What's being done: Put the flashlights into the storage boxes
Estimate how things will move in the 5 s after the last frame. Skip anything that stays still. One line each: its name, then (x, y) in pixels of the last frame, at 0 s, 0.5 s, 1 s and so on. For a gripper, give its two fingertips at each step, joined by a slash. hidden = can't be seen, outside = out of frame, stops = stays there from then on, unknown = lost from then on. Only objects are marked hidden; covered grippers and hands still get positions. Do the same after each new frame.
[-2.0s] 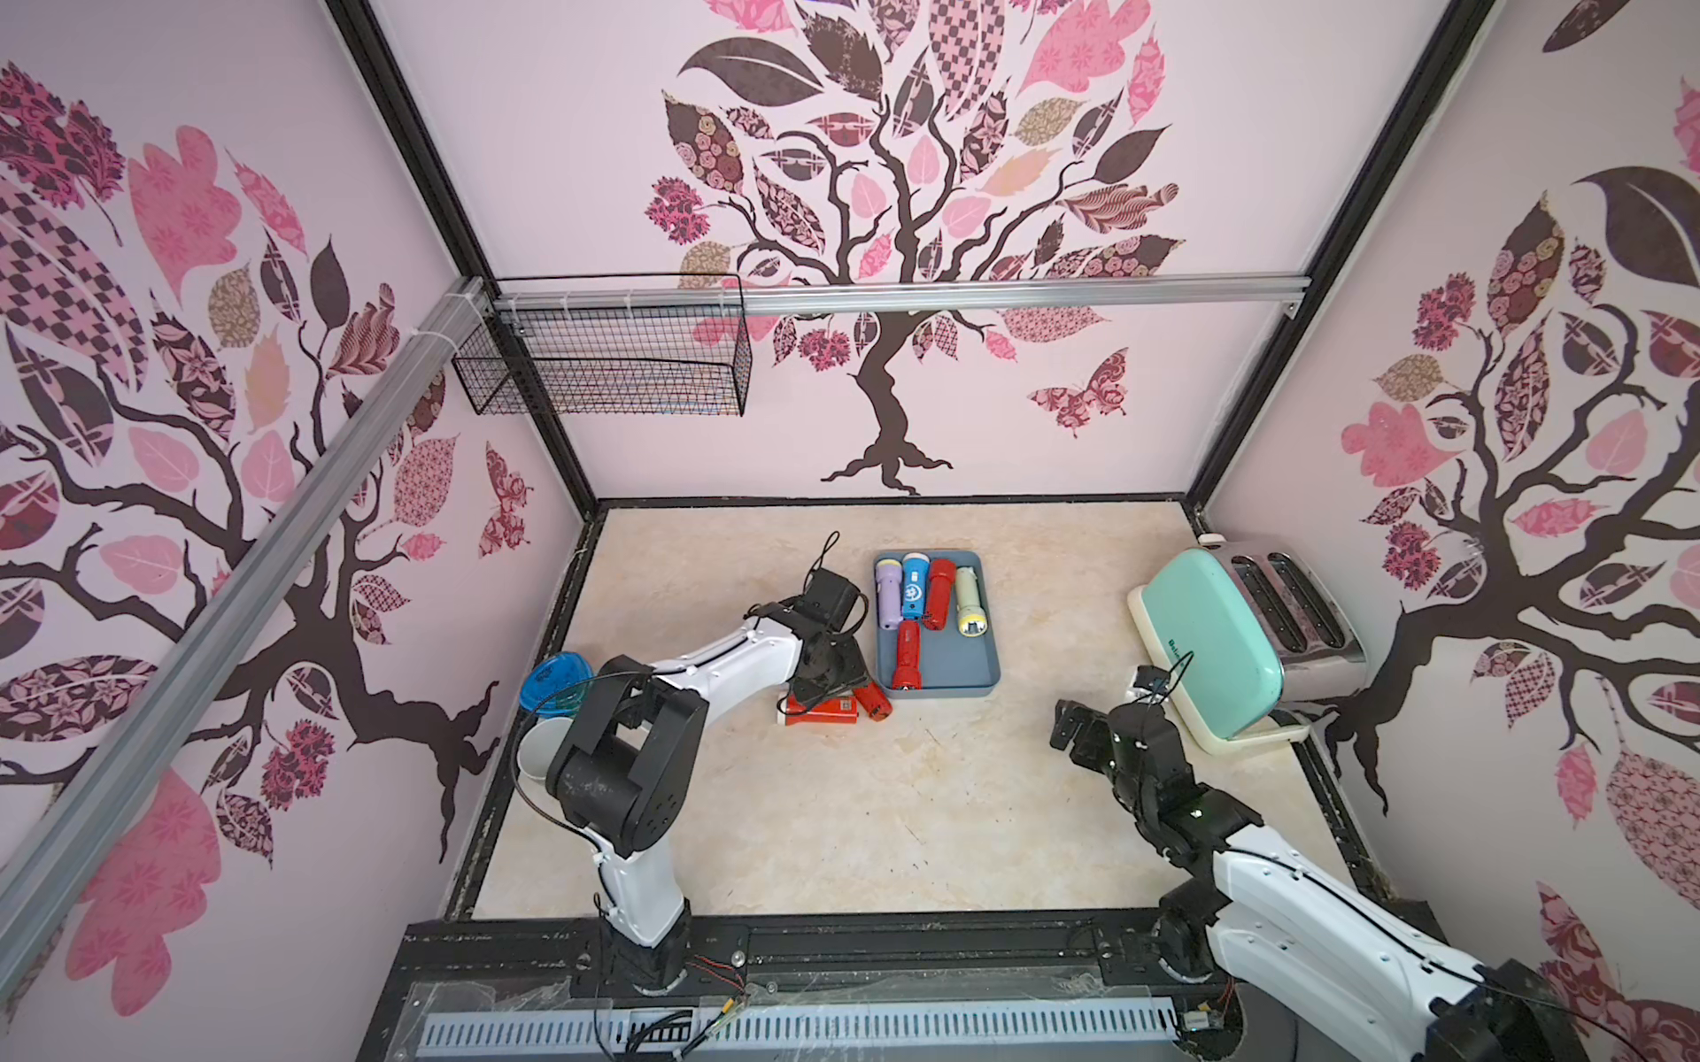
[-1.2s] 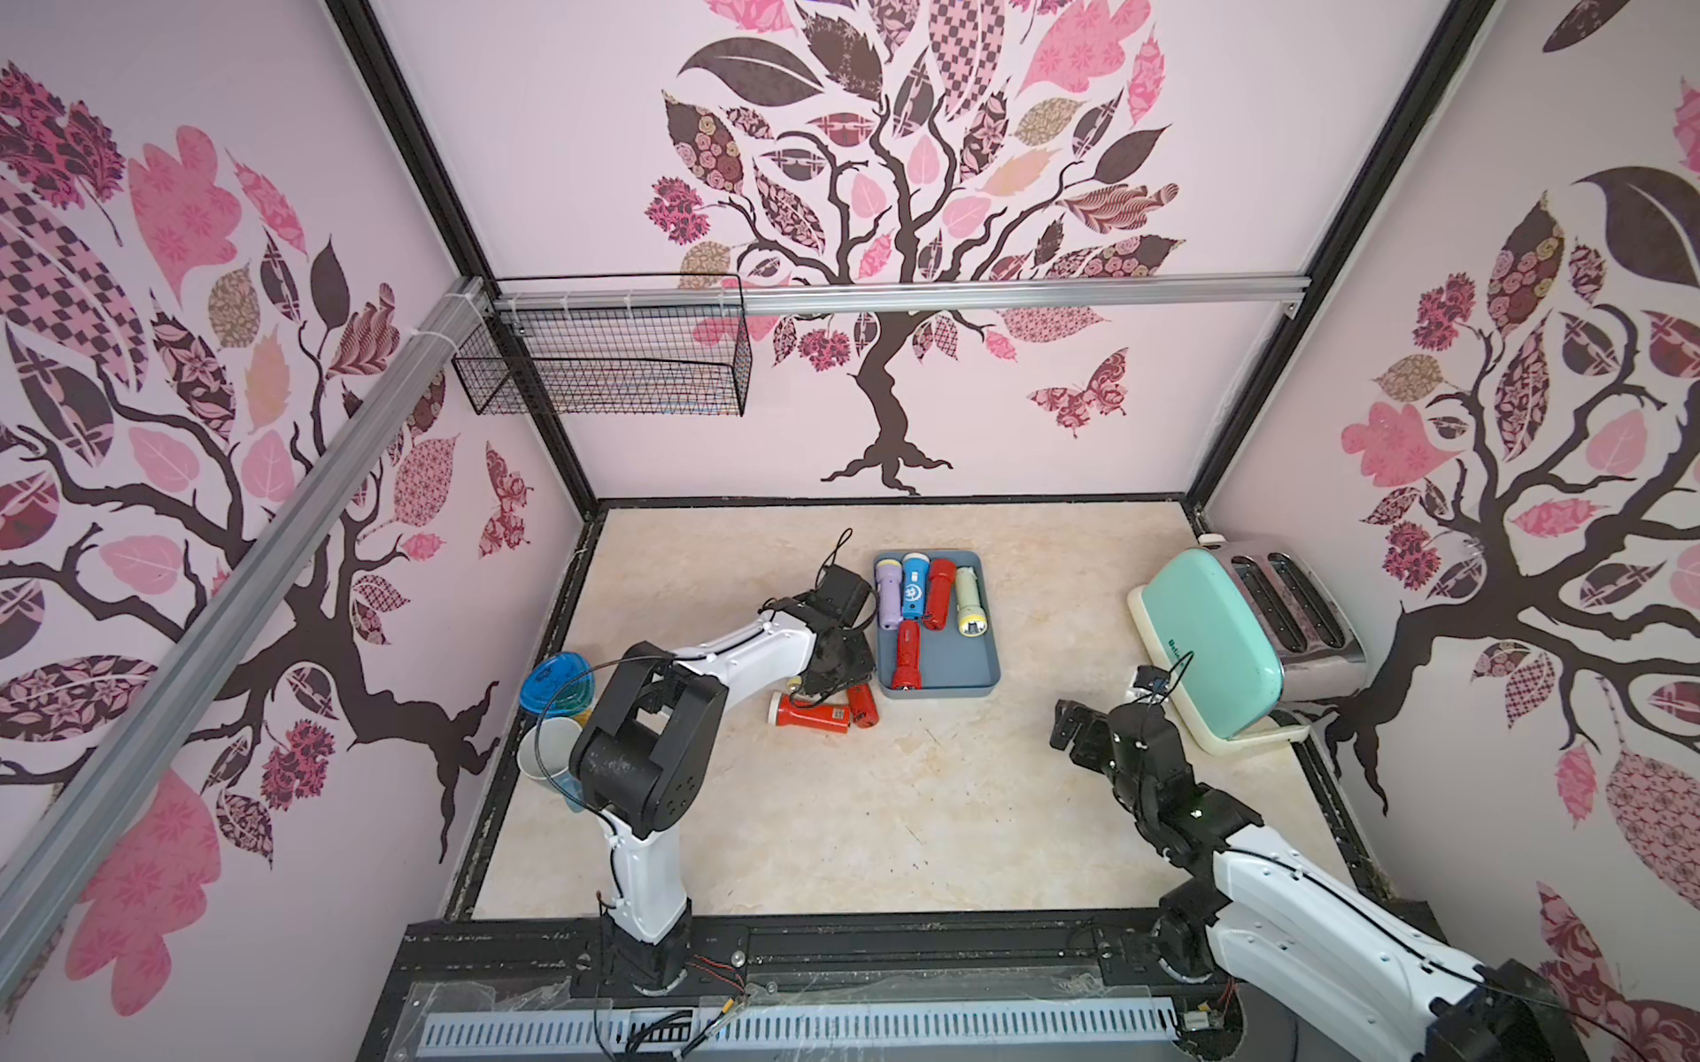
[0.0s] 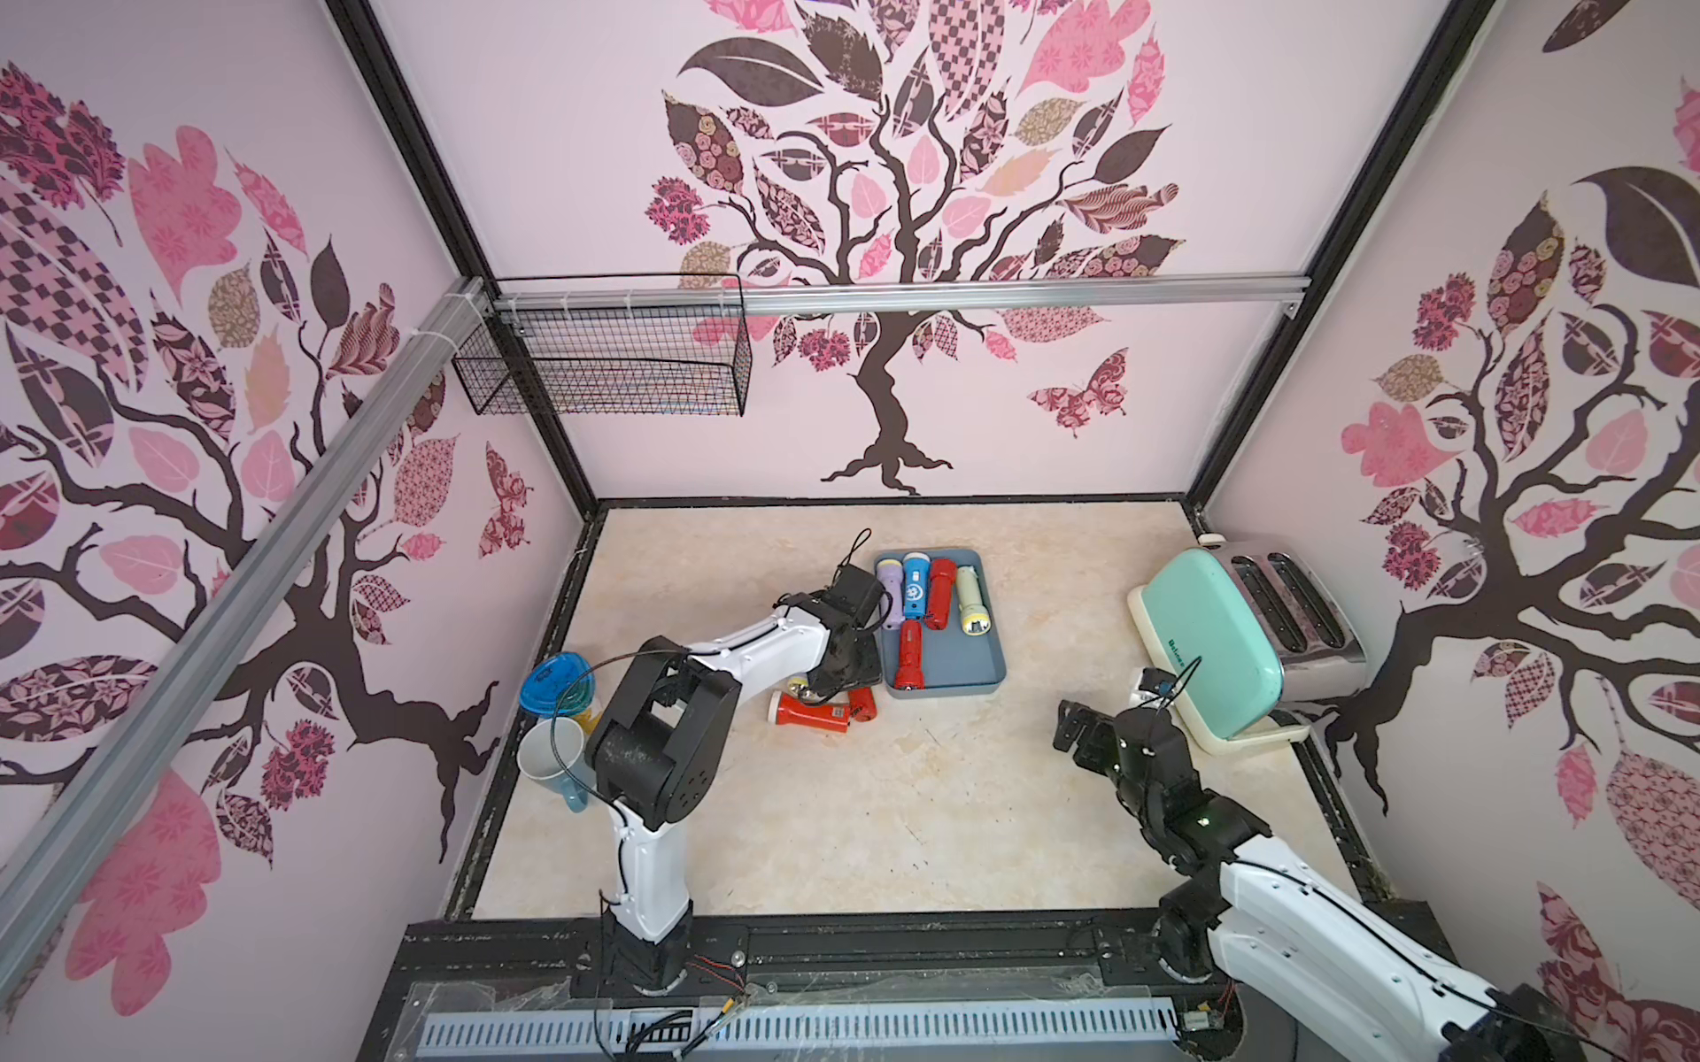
red flashlight: (861, 690) (857, 691) (859, 691) (921, 658) (934, 653) (933, 653) (932, 653) (932, 653) (922, 651) stops
robot's left gripper: (842, 680)/(869, 674) (841, 687)/(867, 684) (837, 687)/(855, 687) (914, 636)/(934, 638) (924, 642)/(942, 644) (917, 642)/(938, 643) (902, 636)/(936, 636) (911, 620)/(943, 619) (932, 657)/(962, 660) (893, 624)/(926, 623) (697, 700)/(733, 685)
robot's right gripper: (1061, 705)/(1121, 726) (1078, 715)/(1140, 740) (1081, 719)/(1143, 745) (1080, 720)/(1142, 745) (1080, 718)/(1142, 744) (1080, 718)/(1142, 744) (1080, 718)/(1142, 743) (1080, 718)/(1142, 743) (1079, 718)/(1141, 744) (1077, 720)/(1138, 745) (1022, 660)/(1082, 683)

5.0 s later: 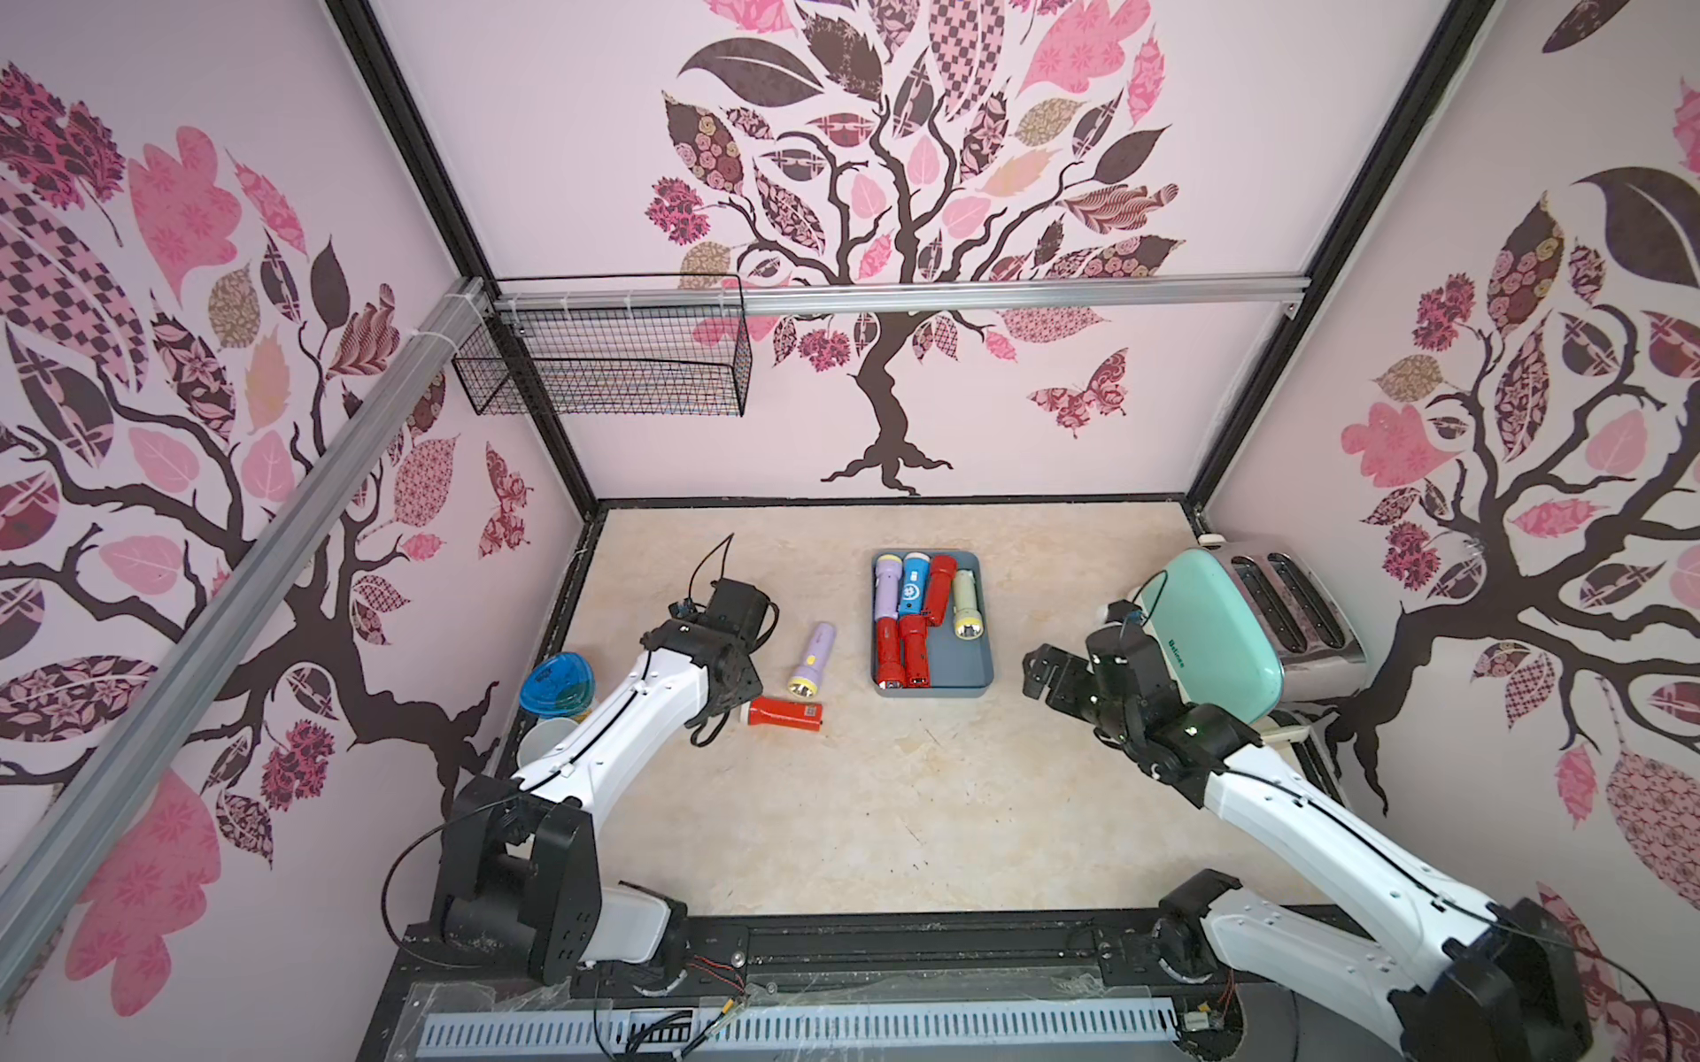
purple flashlight with yellow head: (810, 658) (810, 658) (810, 658) (810, 658) (810, 661) (820, 666) (881, 652) (959, 634) (944, 652) stops
robot's left gripper: (697, 700)/(733, 685) (664, 746)/(701, 728) (667, 743)/(704, 727) (666, 740)/(702, 723) (664, 740)/(699, 723) (663, 740)/(698, 723) (663, 740)/(698, 723) (663, 740)/(699, 723) (664, 741)/(699, 723) (664, 741)/(699, 723) (644, 762)/(678, 737)
robot's right gripper: (1022, 660)/(1082, 683) (867, 651)/(925, 664) (804, 647)/(850, 660) (785, 647)/(828, 658) (791, 657)/(827, 661) (802, 661)/(825, 659) (860, 626)/(883, 624) (940, 628)/(962, 628) (922, 641)/(952, 645) (916, 625)/(954, 630) (853, 681)/(892, 670)

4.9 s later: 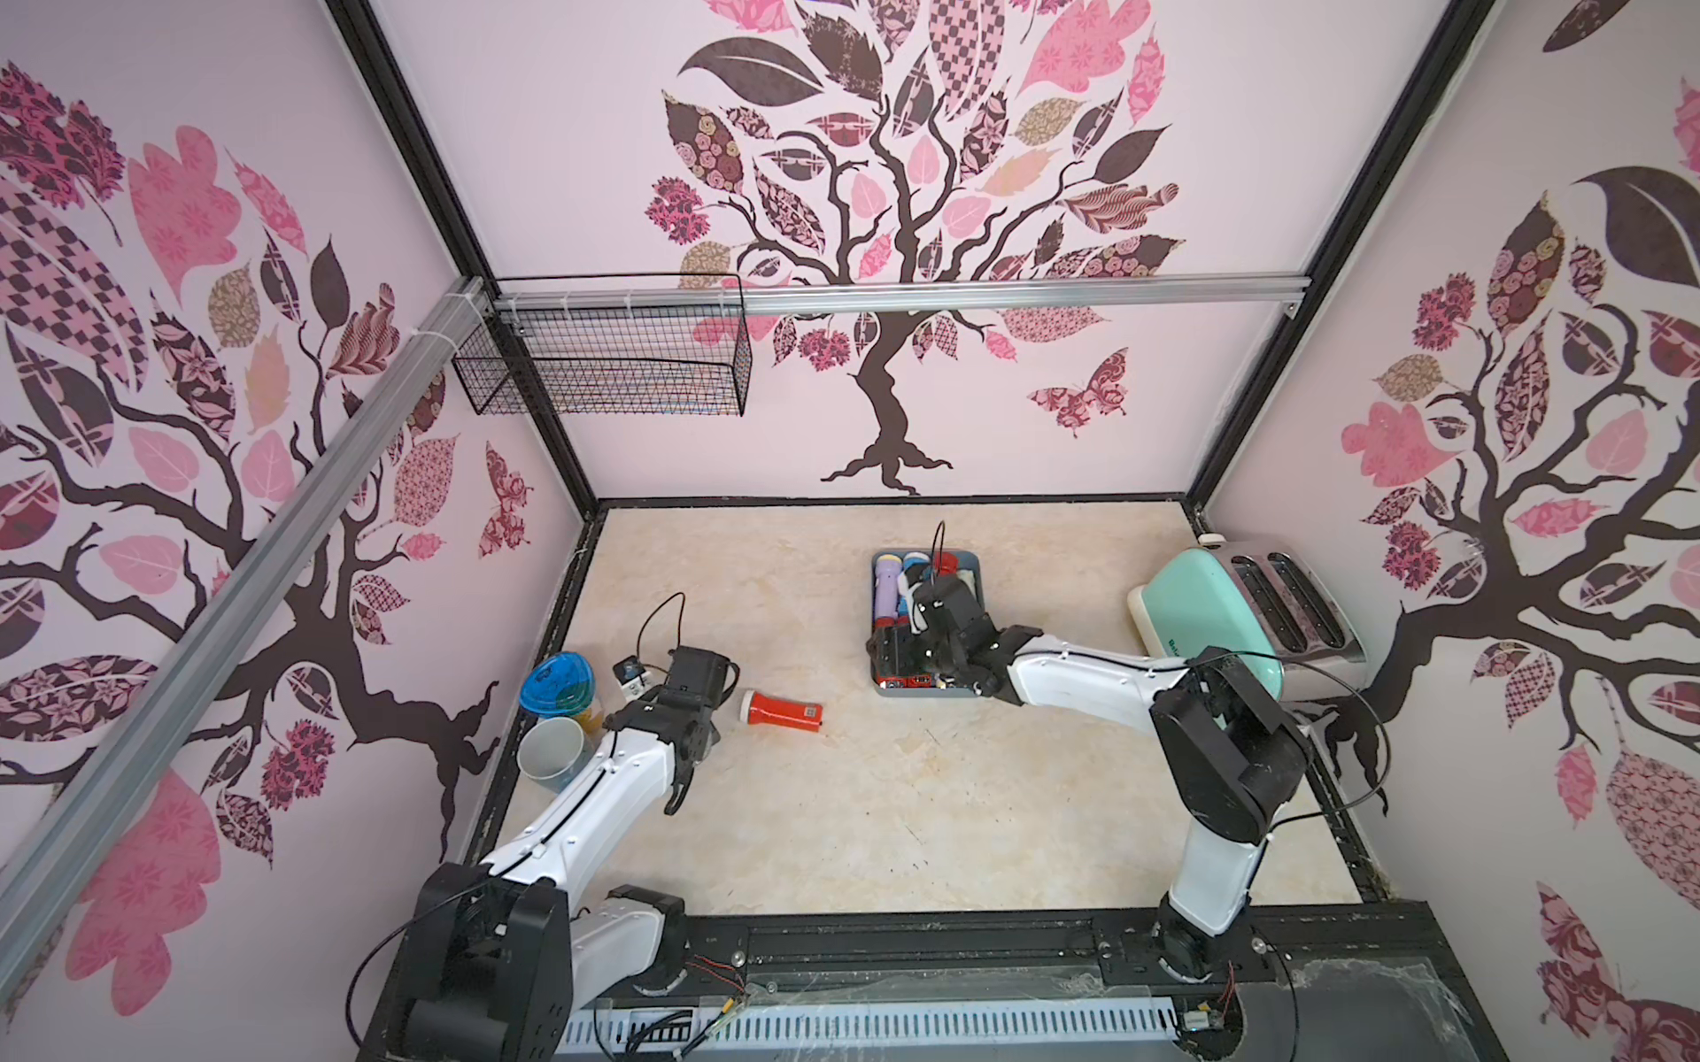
red flashlight with white head: (784, 712) (783, 712) (778, 713) (788, 714) (821, 706) (908, 643) (975, 650) stops
robot's left gripper: (647, 750)/(683, 729) (655, 730)/(689, 703) (640, 726)/(676, 697) (639, 731)/(676, 702) (665, 711)/(700, 682) (735, 706)/(771, 685) (698, 729)/(739, 715) (688, 726)/(730, 712) (688, 727)/(729, 712) (685, 728)/(733, 712) (683, 737)/(746, 715)
robot's right gripper: (866, 647)/(906, 643) (813, 718)/(850, 693) (766, 718)/(800, 685) (757, 738)/(777, 714) (801, 727)/(819, 713) (885, 651)/(907, 647) (962, 641)/(985, 643) (955, 649)/(977, 652) (940, 637)/(982, 643) (944, 612)/(1003, 616) (1057, 667)/(1124, 659)

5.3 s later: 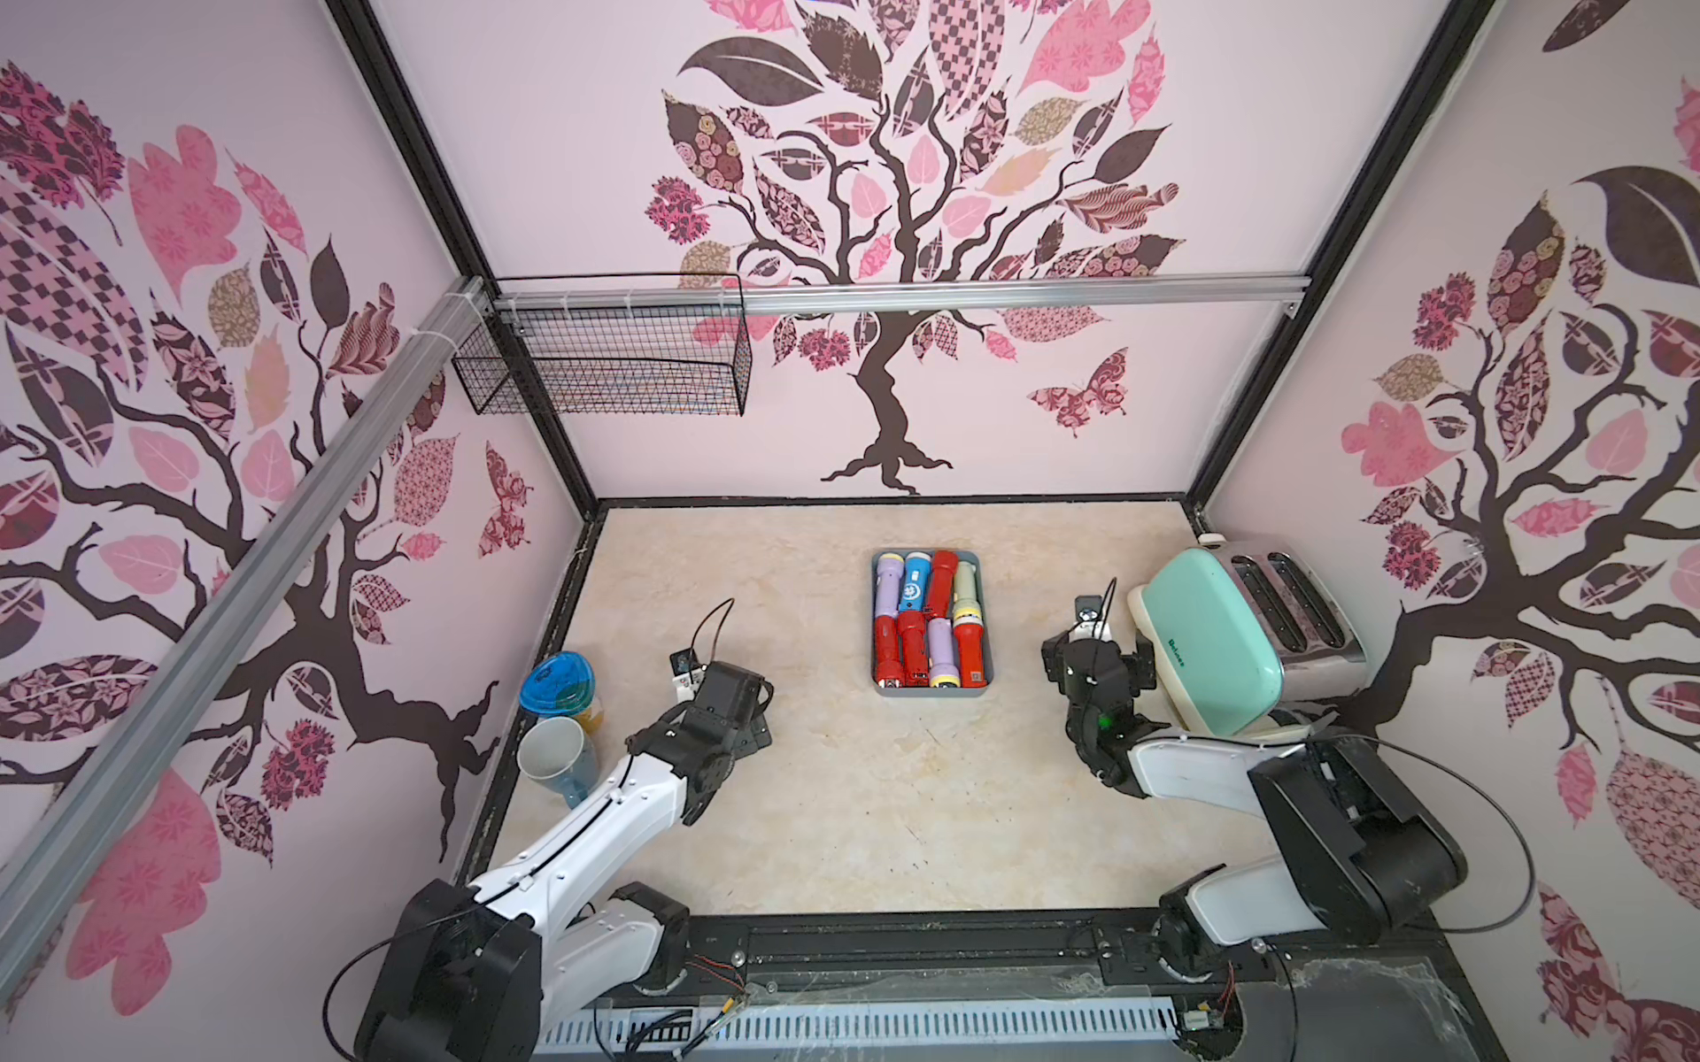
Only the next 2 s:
robot's left gripper: (684, 739)/(747, 717) (683, 746)/(745, 725) (684, 694)/(748, 678) (625, 642)/(687, 625) (635, 650)/(695, 637)
robot's right gripper: (1068, 634)/(1137, 634) (1091, 635)/(1161, 645) stops

